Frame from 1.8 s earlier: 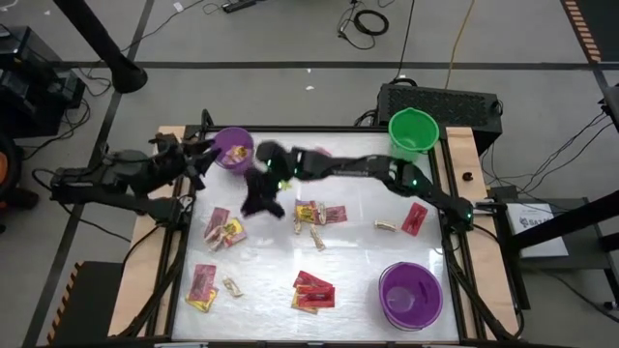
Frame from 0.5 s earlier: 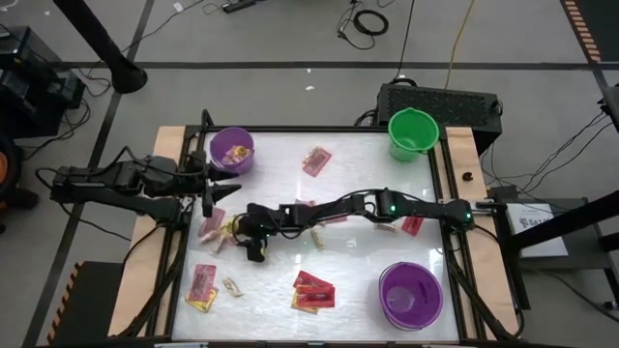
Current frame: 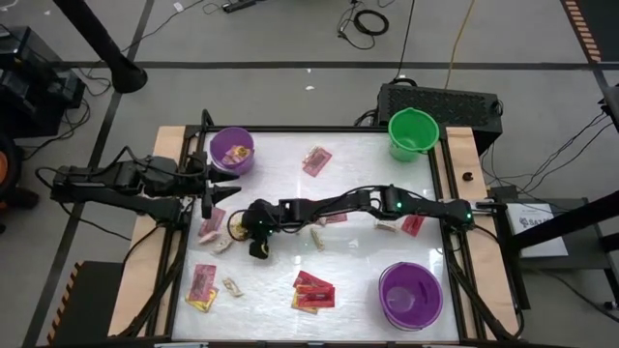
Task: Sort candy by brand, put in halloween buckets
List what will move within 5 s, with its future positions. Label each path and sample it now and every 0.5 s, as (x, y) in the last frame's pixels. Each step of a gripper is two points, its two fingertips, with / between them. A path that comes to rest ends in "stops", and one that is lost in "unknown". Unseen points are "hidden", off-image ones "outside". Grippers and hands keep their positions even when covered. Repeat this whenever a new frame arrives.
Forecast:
yellow candy packet: (239, 230) hidden (232, 147) (237, 150) (235, 153) stops
yellow candy packet: hidden (306, 212) (306, 212) (306, 212) (306, 212) (306, 212) (305, 212) (305, 212) (268, 191) (239, 137) (238, 141)
robot's left gripper: (240, 177)/(242, 188) (240, 177)/(242, 189) (238, 172)/(242, 181) (240, 165)/(246, 172) (241, 162)/(248, 170) (242, 162)/(249, 172) (251, 174)/(256, 186) (254, 176)/(259, 188) (248, 172)/(254, 182) (235, 159)/(242, 166) (223, 155)/(232, 159)
robot's right gripper: (244, 233)/(244, 233) (235, 191)/(235, 191) (234, 154)/(234, 154) (236, 150)/(237, 147) (245, 152)/(248, 144) (309, 195)/(310, 188) (302, 207)/(303, 200) (301, 206)/(301, 206) (264, 180)/(264, 180) (242, 127)/(242, 127) (244, 133)/(244, 133)

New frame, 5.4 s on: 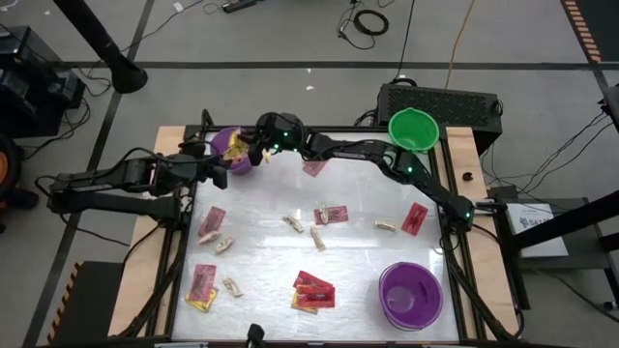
robot's left gripper: (224, 156)/(233, 160) (226, 159)/(234, 165) (226, 166)/(234, 174) (233, 174)/(240, 183) (237, 178)/(244, 186) (242, 178)/(248, 186) (247, 194)/(253, 201) (245, 214)/(251, 222) (242, 222)/(246, 231) stops
robot's right gripper: (238, 135)/(239, 133) (237, 144)/(239, 139) (244, 212)/(240, 209) (236, 249)/(232, 241) (298, 293)/(298, 288) (302, 294)/(300, 284) (306, 298)/(303, 287) (287, 317)/(283, 309) (287, 307)/(284, 299) (290, 305)/(286, 292) (299, 302)/(297, 292)

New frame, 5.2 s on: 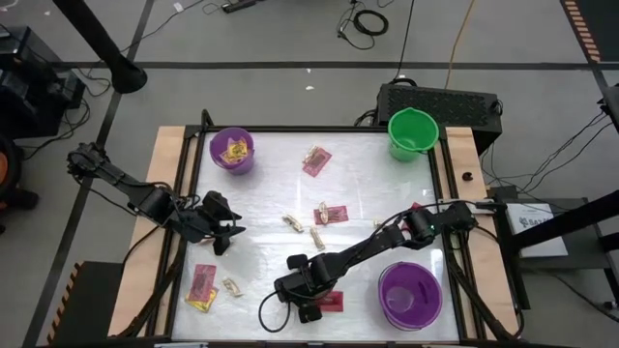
yellow candy packet: hidden (305, 299) (276, 243) (250, 174) (232, 139) (230, 151) stops
robot's left gripper: (242, 218)/(246, 229) (242, 219)/(245, 230) (227, 235)/(230, 246) (227, 236)/(231, 246) (228, 234)/(233, 244) (229, 233)/(234, 242) (226, 232)/(229, 244) (225, 223)/(228, 236) (224, 222)/(227, 234) (207, 266)/(202, 278) (208, 303)/(198, 315)
robot's right gripper: (299, 298)/(298, 293) (285, 296)/(285, 296) (262, 230)/(262, 230) (235, 136)/(235, 136) (235, 125)/(235, 125) (229, 137)/(233, 134) (234, 186)/(236, 180) (253, 284)/(252, 275) (222, 308)/(220, 298) (216, 293)/(215, 283) (243, 285)/(241, 275)

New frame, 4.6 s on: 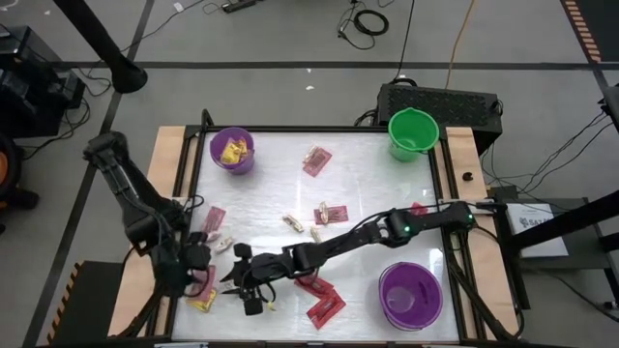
yellow candy packet: (202, 298) hidden hidden hidden (218, 282) (218, 280) (220, 279) (224, 276) (226, 272) (228, 256) (230, 223)
pinkish red candy packet: (202, 282) (202, 282) (202, 281) (201, 279) (200, 261) stops
robot's left gripper: (208, 271)/(203, 284) (208, 308)/(198, 320) (212, 304)/(203, 315) (210, 301)/(207, 304) (215, 293)/(215, 294) (225, 292)/(225, 292) (226, 290)/(226, 290) (233, 284)/(233, 284) (234, 283)/(234, 283) (236, 280)/(235, 281) (235, 268)/(227, 282)
robot's right gripper: (221, 292)/(220, 282) (244, 288)/(242, 277) (255, 296)/(252, 286) (250, 288)/(248, 278) (244, 283)/(242, 273) (245, 279)/(242, 269) (232, 274)/(228, 265) (235, 274)/(230, 265) (235, 267)/(230, 259) (233, 260)/(233, 260) (234, 229)/(234, 229)

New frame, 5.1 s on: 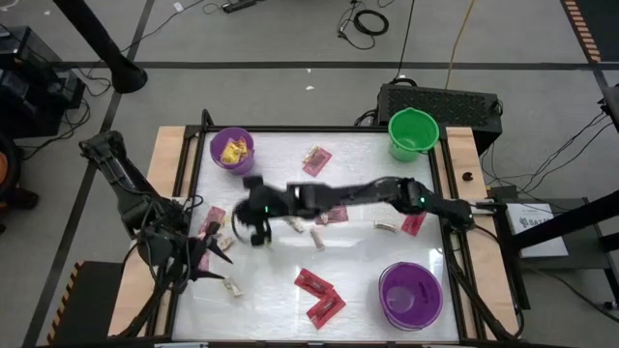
yellow candy packet: (230, 217) (228, 134) (232, 145) (228, 152) stops
robot's left gripper: (233, 264)/(225, 279) (224, 246)/(221, 259) (233, 225)/(234, 240) (235, 203)/(240, 214) (259, 201)/(262, 213) (297, 223)/(295, 235) (307, 251)/(302, 262) (314, 265)/(310, 278) (307, 276)/(305, 280) (322, 257)/(322, 257) (309, 261)/(306, 267)
robot's right gripper: (234, 212)/(234, 212) (236, 131)/(236, 131) (240, 137)/(240, 137) (247, 151)/(249, 146) (306, 195)/(309, 187) (334, 242)/(338, 231) (351, 279)/(353, 266) (372, 310)/(373, 295) stops

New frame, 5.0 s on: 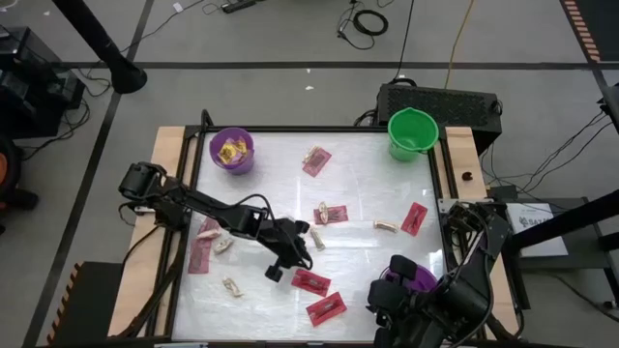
red candy packet: (310, 282) (310, 282) (310, 284) (329, 277) (368, 265) hidden hidden hidden (403, 299) hidden hidden
robot's left gripper: (309, 261)/(306, 267) (306, 264)/(298, 281) (302, 274)/(298, 280) (319, 271)/(319, 271) (360, 256)/(359, 256) (376, 277)/(376, 278) (396, 289)/(395, 293) (384, 269)/(378, 283) (317, 234)/(312, 248) (254, 219)/(251, 231) (211, 218)/(216, 224)
robot's right gripper: (369, 306)/(372, 292) (369, 306)/(371, 292) (369, 306)/(371, 292) (369, 306)/(371, 292) (361, 295)/(364, 281) (360, 286)/(364, 272) (370, 289)/(374, 276) (369, 287)/(373, 273) (360, 265)/(364, 250) (349, 255)/(354, 241) (337, 255)/(341, 242)

